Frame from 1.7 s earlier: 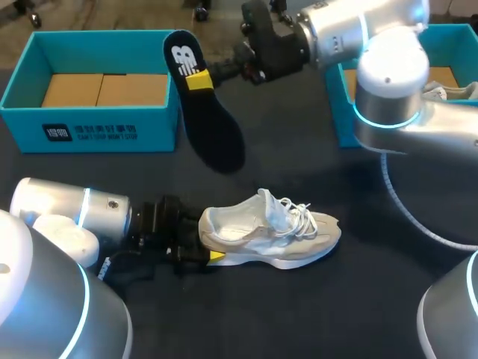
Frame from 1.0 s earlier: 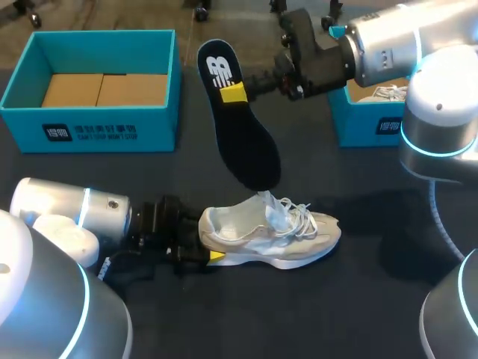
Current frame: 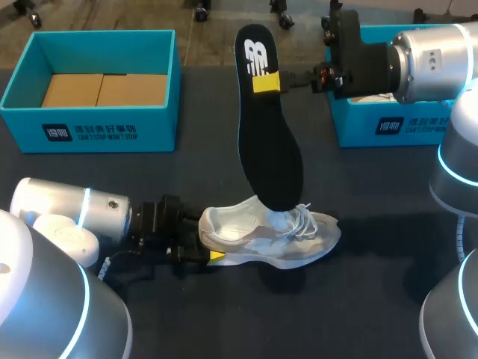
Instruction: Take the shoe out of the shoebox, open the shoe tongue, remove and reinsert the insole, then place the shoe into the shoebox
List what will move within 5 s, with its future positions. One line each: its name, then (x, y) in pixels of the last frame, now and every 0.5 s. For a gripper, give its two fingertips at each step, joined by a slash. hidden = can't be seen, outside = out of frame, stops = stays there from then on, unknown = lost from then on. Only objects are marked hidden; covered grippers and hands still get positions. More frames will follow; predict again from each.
black and blue insole: (268, 123) (270, 139) (273, 153) (280, 156) (283, 159) stops
robot's left gripper: (223, 225)/(224, 255) (223, 225)/(224, 255) (223, 225)/(224, 255) (223, 225)/(224, 255) (223, 225)/(224, 255) (218, 224)/(219, 257) (210, 215)/(210, 250) (209, 213)/(208, 248) (206, 208)/(205, 246) (211, 200)/(207, 238) (211, 198)/(207, 236)
robot's right gripper: (253, 87)/(253, 87) (249, 106)/(249, 106) (259, 116)/(259, 116) (267, 117)/(267, 117) (269, 123)/(269, 123) stops

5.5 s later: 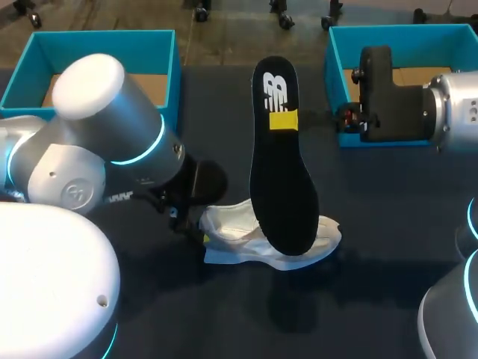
white and beige sneaker: (269, 235) (269, 235) (269, 235) (269, 235) (269, 235) (269, 235) (267, 233) (264, 229) (257, 226) (244, 222) (237, 213)
robot's left gripper: (211, 201)/(206, 238) (218, 203)/(214, 242) (226, 200)/(226, 238) (230, 188)/(232, 224) (238, 183)/(241, 218) (246, 185)/(252, 219) (249, 197)/(252, 216) (253, 213)/(254, 218) (242, 205)/(242, 206) (240, 200)/(239, 201) (239, 200)/(237, 200)

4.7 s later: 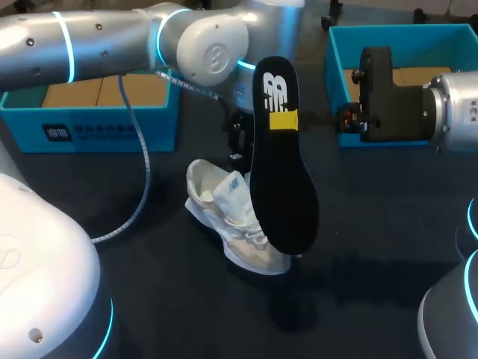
black and blue insole: (283, 160) (283, 160) (283, 160) (283, 160) (283, 160) (291, 149) (314, 137) (341, 130) (348, 116) (349, 103) (349, 99)
white and beige sneaker: (239, 220) (235, 208) (243, 213) (251, 225) stops
robot's left gripper: (239, 200)/(238, 201) (241, 193)/(240, 193) (252, 197)/(251, 197) (261, 211)/(259, 211) (279, 208)/(258, 204) (302, 156)/(263, 158) (302, 113)/(259, 121) (290, 84)/(247, 98) (272, 67)/(234, 90) (254, 54)/(227, 87) (252, 53)/(228, 87)
robot's right gripper: (270, 123)/(270, 123) (270, 123)/(270, 123) (270, 123)/(270, 123) (270, 123)/(270, 123) (270, 123)/(270, 123) (271, 121)/(271, 121) (313, 95)/(313, 96) (353, 86)/(352, 87) (349, 74)/(349, 75) (348, 62)/(347, 63) (348, 60)/(347, 62)

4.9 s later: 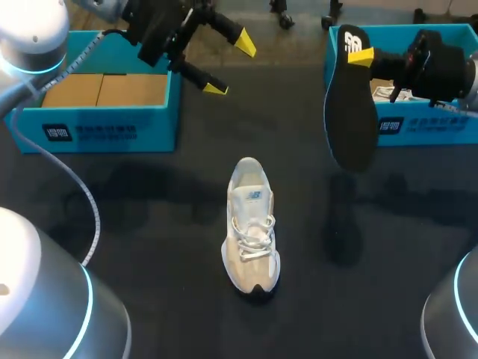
black and blue insole: (351, 101) (340, 93) (324, 91) (312, 92) (299, 95) (287, 98) (281, 99) (270, 102) (256, 102) (250, 103) (248, 102)
robot's left gripper: (252, 56)/(227, 89) (242, 58)/(229, 91) (248, 72)/(244, 108) (264, 73)/(263, 108) (280, 71)/(279, 106) (285, 83)/(284, 100) (286, 91)/(285, 94) (273, 99)/(273, 102) (260, 98)/(260, 101) (255, 99)/(255, 101) (255, 100)/(255, 103)
robot's right gripper: (347, 61)/(347, 62) (339, 55)/(338, 56) (323, 57)/(322, 58) (301, 52)/(301, 53) (282, 62)/(282, 63) (277, 65)/(277, 66) (277, 64)/(277, 73) (294, 61)/(293, 99) (323, 78)/(322, 114) (347, 81)/(342, 115) (346, 80)/(341, 114)

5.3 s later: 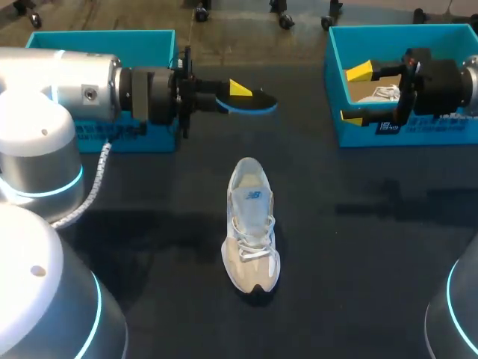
black and blue insole: (246, 102) (247, 97) (251, 94) (255, 94) (255, 104) (256, 118) (258, 129) (261, 130) (264, 131) stops
robot's left gripper: (251, 96)/(251, 99) (252, 97)/(251, 101) (253, 95)/(253, 97) (261, 91)/(260, 92) (261, 92)/(261, 92) (261, 102)/(261, 101) (262, 116)/(262, 114) (267, 113)/(267, 111) stops
robot's right gripper: (346, 80)/(341, 114) (346, 80)/(341, 114) (346, 80)/(341, 114) (346, 80)/(341, 114) (346, 80)/(341, 114) (346, 80)/(341, 114) (345, 82)/(341, 116) (319, 82)/(331, 116) (302, 86)/(327, 116) (287, 76)/(323, 98) (284, 75)/(323, 94)

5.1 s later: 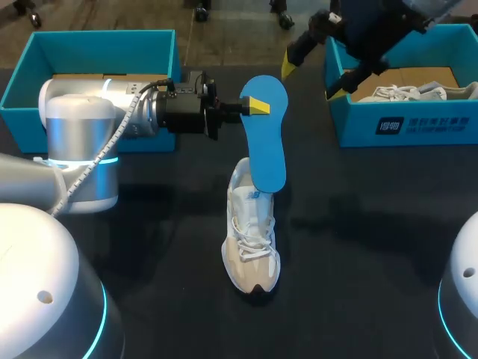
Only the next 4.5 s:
robot's right gripper: (284, 77)/(324, 96) (273, 78)/(317, 92) (255, 74)/(303, 75) (252, 89)/(301, 88) (250, 94)/(300, 91) (248, 87)/(298, 86) (277, 86)/(324, 91) (303, 95)/(344, 105) (314, 97)/(345, 112) (323, 101)/(341, 120)

